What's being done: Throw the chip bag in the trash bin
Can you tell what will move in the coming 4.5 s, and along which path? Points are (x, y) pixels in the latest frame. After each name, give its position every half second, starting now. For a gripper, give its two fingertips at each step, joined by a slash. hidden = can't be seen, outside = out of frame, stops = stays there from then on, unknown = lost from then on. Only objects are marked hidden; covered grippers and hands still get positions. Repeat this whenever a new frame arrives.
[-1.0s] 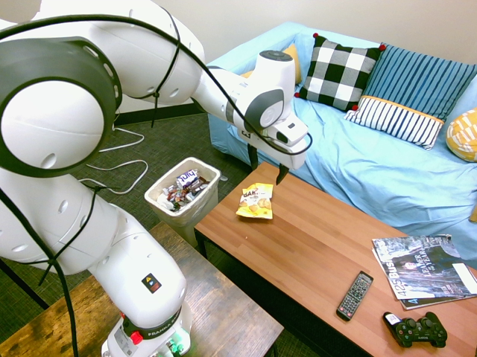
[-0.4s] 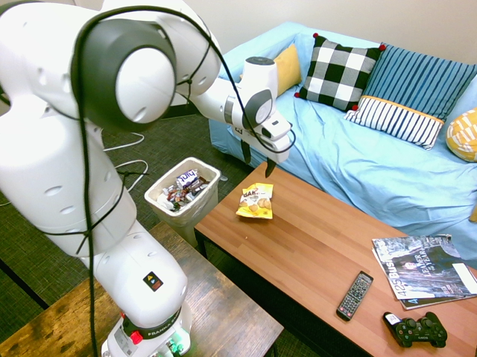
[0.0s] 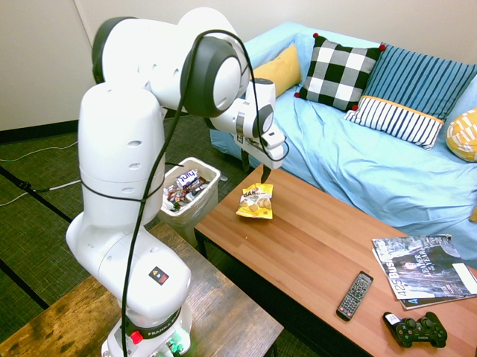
yellow chip bag: (256, 202) (256, 202) (256, 202) (258, 201) (259, 199) (263, 193) (224, 153) (202, 145) (189, 151) (181, 155)
gripper: (263, 181)/(248, 170) (266, 198)/(253, 187) (264, 202)/(252, 191) (263, 203)/(253, 193) (261, 202)/(255, 196) (262, 196)/(262, 196) (234, 154)/(234, 154) (185, 149)/(185, 149) (181, 163)/(181, 163) (183, 157)/(180, 156)

